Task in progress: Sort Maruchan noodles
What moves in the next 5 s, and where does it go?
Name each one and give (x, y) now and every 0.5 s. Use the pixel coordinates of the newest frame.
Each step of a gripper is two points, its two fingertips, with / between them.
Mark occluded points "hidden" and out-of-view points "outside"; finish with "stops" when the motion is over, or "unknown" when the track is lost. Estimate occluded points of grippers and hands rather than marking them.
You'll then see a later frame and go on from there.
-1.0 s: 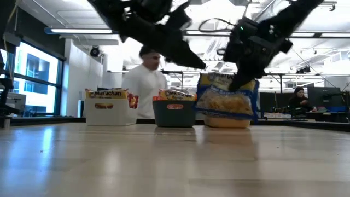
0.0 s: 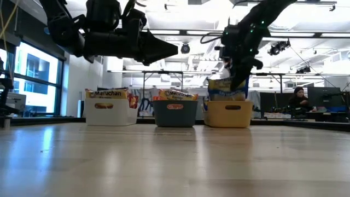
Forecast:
blue and yellow Maruchan noodle packet: (228, 96) (227, 100) (227, 104) (228, 107) stops
robot's left gripper: (178, 51)/(178, 49) (178, 54)/(178, 52) (177, 55)/(178, 52) (177, 55)/(178, 52) (177, 59)/(177, 57) (176, 61)/(176, 59) (171, 55)/(172, 53) (147, 53)/(147, 51) (124, 44)/(122, 41) (117, 47)/(115, 44) (112, 57)/(111, 54)
robot's right gripper: (231, 89)/(230, 89) (230, 94)/(229, 94) (230, 101)/(228, 102) (233, 96)/(229, 96) (218, 77)/(219, 77) (223, 95)/(224, 95) (219, 82)/(219, 82) (222, 62)/(222, 62) (220, 56)/(220, 56) (238, 54)/(238, 54) (261, 51)/(261, 51)

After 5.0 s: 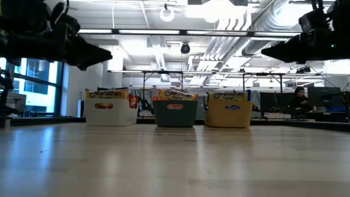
robot's left gripper: (112, 57)/(111, 54) (105, 63)/(105, 61) (97, 59)/(97, 57) stops
robot's right gripper: (261, 51)/(261, 51) (266, 57)/(266, 57) (265, 60)/(265, 60) stops

